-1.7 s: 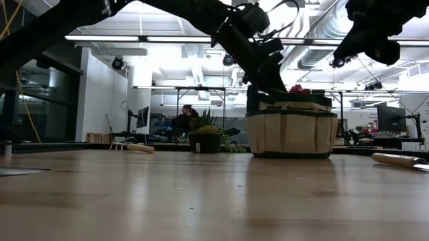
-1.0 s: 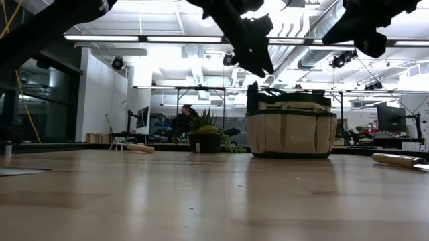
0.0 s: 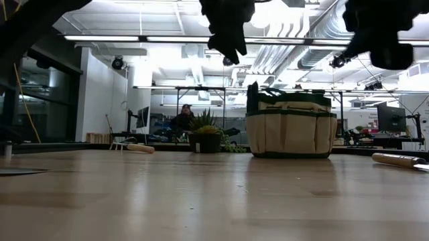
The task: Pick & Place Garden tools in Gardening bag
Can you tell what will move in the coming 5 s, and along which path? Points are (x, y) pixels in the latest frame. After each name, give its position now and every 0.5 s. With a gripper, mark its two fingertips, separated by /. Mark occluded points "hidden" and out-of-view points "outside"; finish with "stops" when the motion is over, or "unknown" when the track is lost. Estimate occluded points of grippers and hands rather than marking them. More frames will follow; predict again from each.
wooden-handled hand cultivator: (133, 147) (133, 147) (133, 147) (133, 147) (133, 147) (133, 147) (133, 147) (133, 147) (133, 147) (131, 147) (139, 139)
robot's left gripper: (237, 62)/(244, 54) (225, 83)/(231, 76) (174, 91)/(182, 86) (151, 108)/(155, 107) (149, 117)/(141, 117) (147, 137)/(136, 138) (140, 139)/(130, 140) (139, 145)/(128, 146) (136, 149)/(128, 150) (130, 150)/(127, 149) (134, 145)/(133, 144)
robot's right gripper: (346, 56)/(347, 56) (388, 77)/(388, 77) (394, 85)/(394, 85) (384, 84)/(384, 84) (373, 84)/(373, 84) (367, 83)/(367, 83) stops

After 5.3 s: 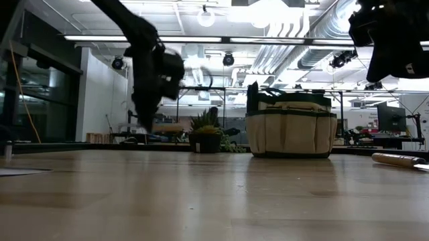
wooden-handled hand cultivator: (153, 128) (195, 75) (225, 32) (220, 17) (225, 9) (244, 8) (252, 8) (261, 9) (268, 11) (269, 12) (272, 14)
robot's left gripper: (149, 131)/(149, 130) (204, 85)/(206, 83) (233, 28)/(237, 24) (227, 15)/(231, 12) (224, 11)/(229, 9) (248, 10)/(253, 8) (262, 6)/(267, 4) (265, 12)/(271, 11) (270, 9)/(275, 9) (269, 10)/(274, 12) (273, 11)/(277, 13)
robot's right gripper: (370, 80)/(370, 80) (345, 52)/(345, 52) (312, 11)/(312, 11) outside outside outside outside outside outside outside outside

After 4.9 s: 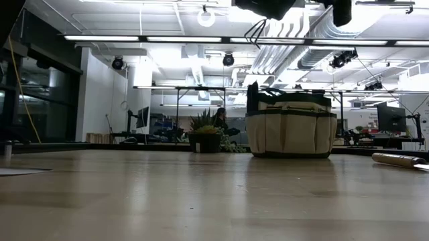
wooden-handled hand cultivator: (272, 14) (273, 15) (275, 15) (275, 13) (274, 13) (278, 16) (290, 28) (297, 38) (307, 55) (317, 71) (310, 76)
robot's left gripper: (272, 11)/(277, 13) (269, 15)/(273, 17) (272, 15)/(276, 17) (272, 15)/(276, 18) (273, 13)/(280, 17) (267, 20)/(275, 26) (258, 10)/(266, 12) (234, 32)/(238, 30) (240, 32)/(242, 24) (218, 38)/(219, 27) (187, 40)/(186, 28)
robot's right gripper: outside outside/(287, 3) outside/(288, 4) outside/(289, 2) outside outside/(292, 3) (307, 7)/(309, 12) (301, 19)/(303, 24) (311, 33)/(313, 36) (306, 45)/(306, 48) (297, 58)/(297, 60)

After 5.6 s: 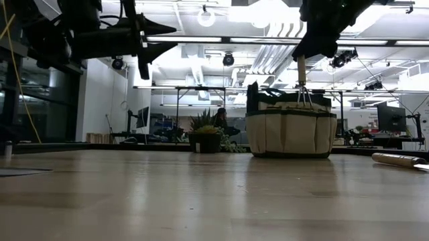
wooden-handled hand cultivator: (302, 82) (300, 96) (297, 109) (297, 111) (296, 112) (296, 111) (293, 110) (292, 109) (292, 109) (297, 113) (300, 115)
beige and green gardening bag: (292, 125) (289, 125) (287, 125) (284, 125) (281, 126) (281, 126) (281, 126) (281, 126) (281, 126) (284, 126) (285, 126)
robot's right gripper: (293, 57)/(294, 59) (287, 71)/(287, 72) (284, 80)/(285, 82) (281, 80)/(282, 81) (284, 86)/(286, 87) (283, 84)/(286, 87) (287, 70)/(290, 73) (287, 61)/(287, 61) (271, 65)/(271, 65) (279, 84)/(279, 84) (277, 78)/(277, 78)

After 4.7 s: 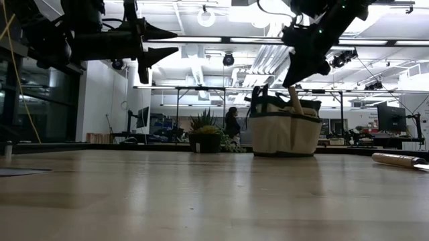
wooden-handled hand cultivator: (300, 114) (300, 116) (300, 116) (300, 116) (300, 116) (300, 116) (300, 116) (301, 114) (300, 110) (316, 96) (349, 95)
beige and green gardening bag: (285, 126) (286, 126) (286, 126) (286, 126) (286, 126) (286, 126) (285, 126) (283, 125) (278, 123) (278, 114) (306, 109)
robot's left gripper: (179, 47)/(178, 35) (179, 46)/(177, 34) (179, 46)/(177, 34) (179, 47)/(178, 35) (179, 47)/(177, 35) (179, 46)/(177, 33) (178, 44)/(176, 31) (178, 44)/(175, 30) (178, 43)/(175, 29) (177, 43)/(174, 29) (178, 34)/(174, 18)
robot's right gripper: (284, 87)/(284, 87) (274, 68)/(274, 68) (276, 64)/(277, 65) (296, 75)/(300, 77) (302, 94)/(317, 99) (292, 105)/(308, 110) (290, 108)/(302, 112) (292, 108)/(292, 108) (287, 103)/(287, 103) (299, 87)/(299, 87) (331, 85)/(331, 85)

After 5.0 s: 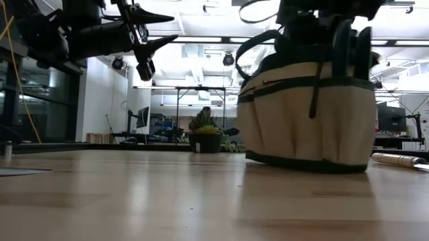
beige and green gardening bag: (306, 109) (309, 109) (312, 109) stops
robot's left gripper: (178, 34)/(174, 18) (180, 32)/(176, 15) (180, 33)/(177, 17) (200, 23)/(197, 8) (230, 27)/(229, 15) (243, 42)/(243, 31) (260, 63)/(264, 55) (274, 77)/(278, 72) (280, 80)/(283, 77) (290, 95)/(293, 94) (295, 106)/(295, 106)
robot's right gripper: (331, 85)/(331, 85) (334, 96)/(334, 96) (332, 96)/(331, 97) (338, 87)/(332, 99) (329, 72)/(330, 87) (356, 57)/(368, 70) (364, 56)/(382, 66) (366, 56)/(381, 66) (365, 57)/(378, 67) (364, 57)/(378, 67) (361, 58)/(375, 68)

